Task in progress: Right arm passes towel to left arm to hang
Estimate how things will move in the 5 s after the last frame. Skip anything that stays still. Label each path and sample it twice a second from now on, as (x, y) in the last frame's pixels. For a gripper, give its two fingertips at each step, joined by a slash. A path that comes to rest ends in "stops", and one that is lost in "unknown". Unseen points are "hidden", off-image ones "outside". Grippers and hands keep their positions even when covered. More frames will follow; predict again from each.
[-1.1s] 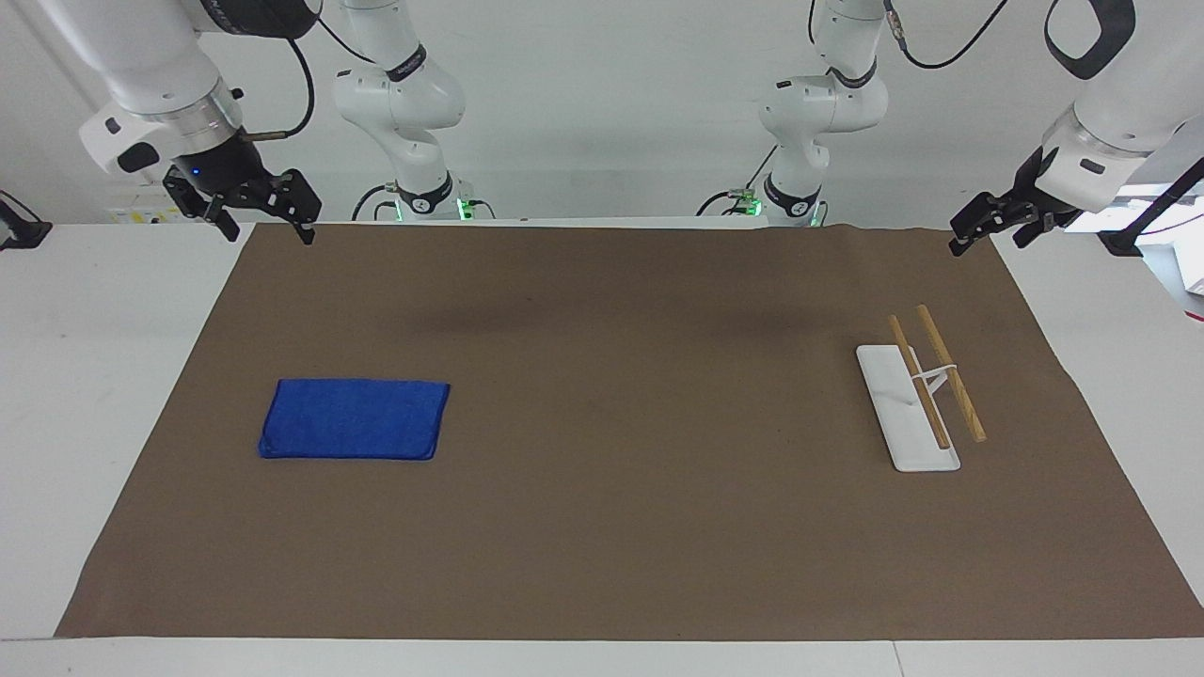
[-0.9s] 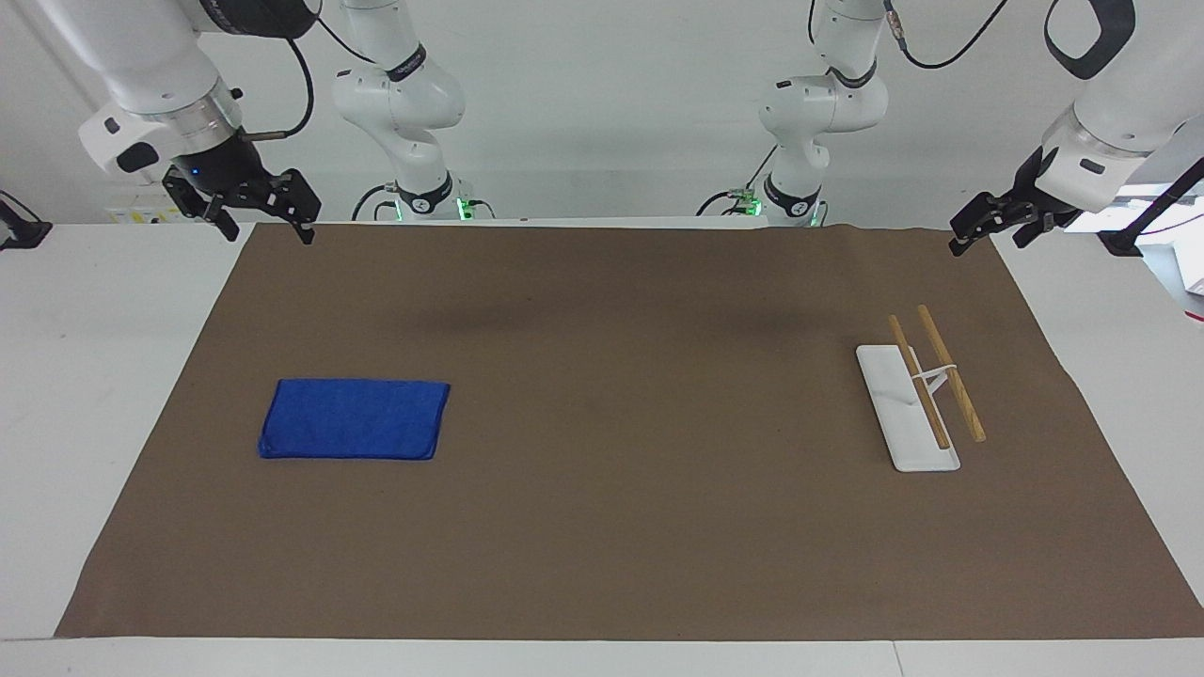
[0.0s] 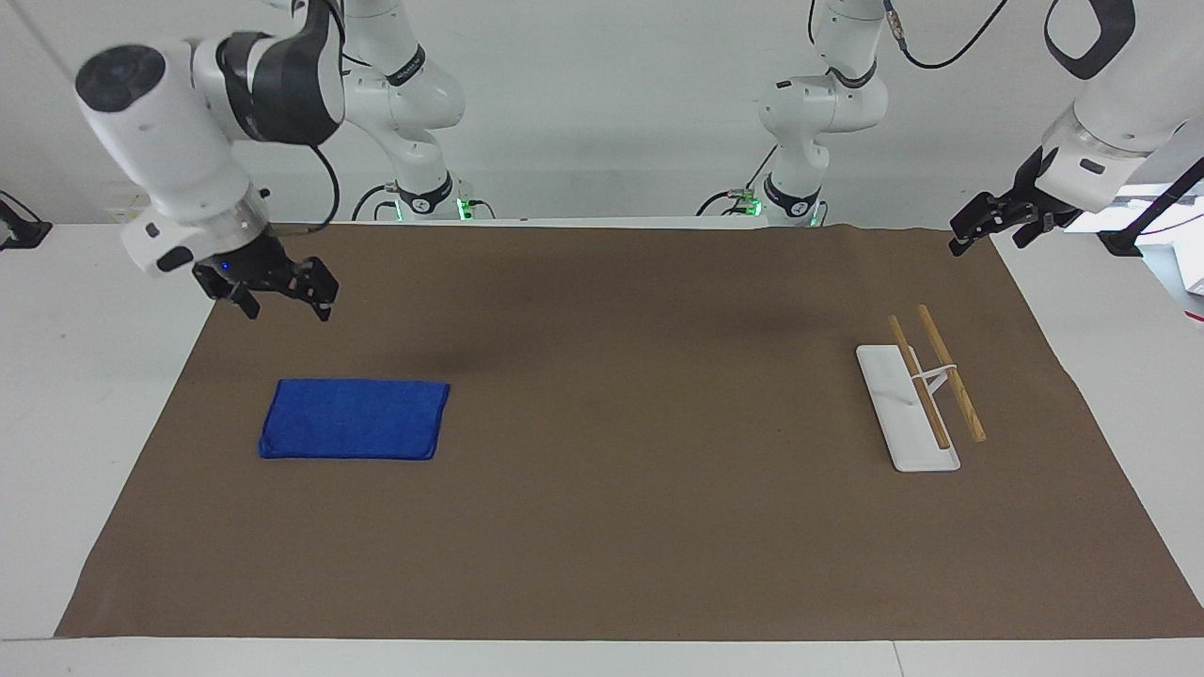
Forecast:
blue towel: (356, 419) (356, 419) (356, 419) (356, 419) (355, 419) (368, 420) (401, 417) (521, 376) (613, 338) (651, 322) (668, 315)
robot's left gripper: (958, 250)/(1017, 242) (958, 250)/(1017, 242) (958, 250)/(1017, 242) (958, 250)/(1017, 242) (958, 250)/(1017, 242) (958, 250)/(1017, 242) (958, 250)/(1017, 242) (949, 254)/(1007, 244) (850, 289)/(889, 261) (751, 297)/(771, 265) (721, 310)/(732, 283)
robot's right gripper: (252, 298)/(319, 301) (319, 396)/(373, 395) (324, 407)/(374, 405) (332, 412)/(377, 409) (346, 411)/(367, 410) (354, 409)/(359, 408) (389, 392)/(394, 392) (509, 356)/(513, 357) (599, 324)/(601, 326) (638, 307)/(640, 310) (666, 297)/(668, 300)

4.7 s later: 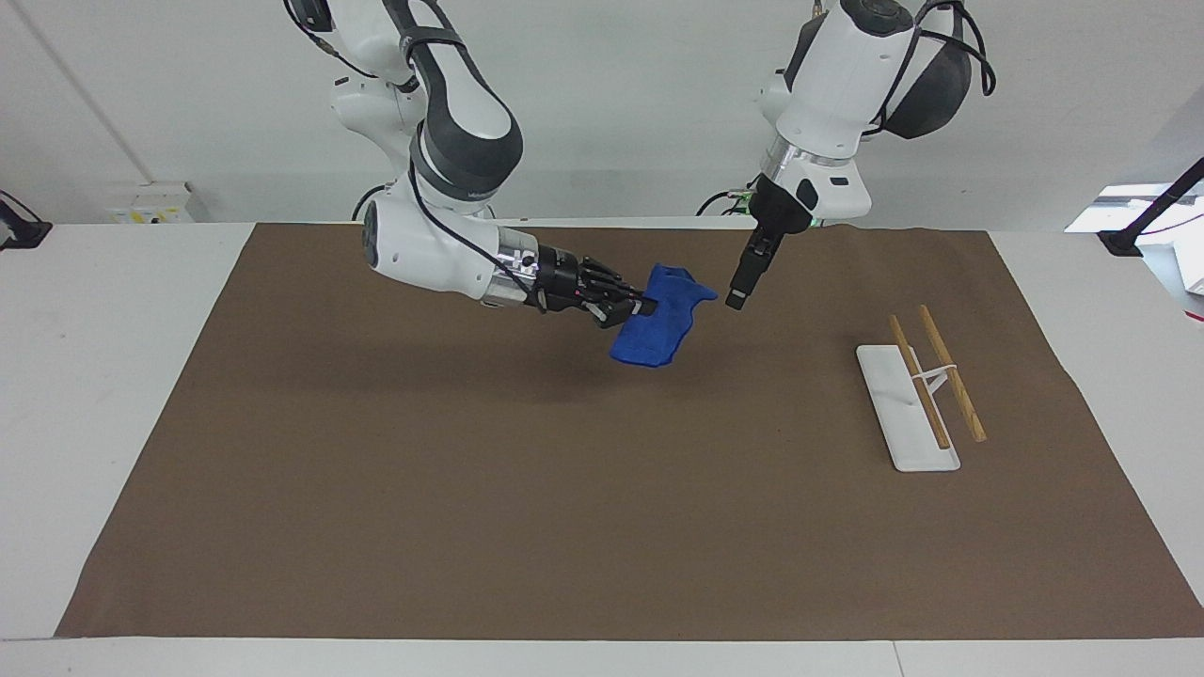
blue towel: (660, 318) (672, 314) (672, 314) (673, 314) (675, 315) (680, 315) (696, 309) (765, 330) (836, 344) (900, 357) (949, 368)
robot's left gripper: (736, 306)/(752, 273) (716, 307)/(724, 280) (720, 303)/(725, 276) (721, 302)/(725, 282) (723, 301)/(725, 286) (724, 294)/(725, 293) (739, 281)/(739, 280) (787, 283)/(788, 282) (900, 295)/(900, 295) (996, 323)/(996, 323) (1062, 328)/(1062, 327)
robot's right gripper: (649, 304)/(651, 307) (666, 297)/(668, 300) (666, 297)/(668, 300) (668, 296)/(671, 300) (671, 298)/(673, 301) (672, 298)/(674, 301) (667, 295)/(674, 306) (541, 325)/(587, 341) (337, 319)/(399, 328) (244, 232)/(319, 236) (244, 223)/(318, 227)

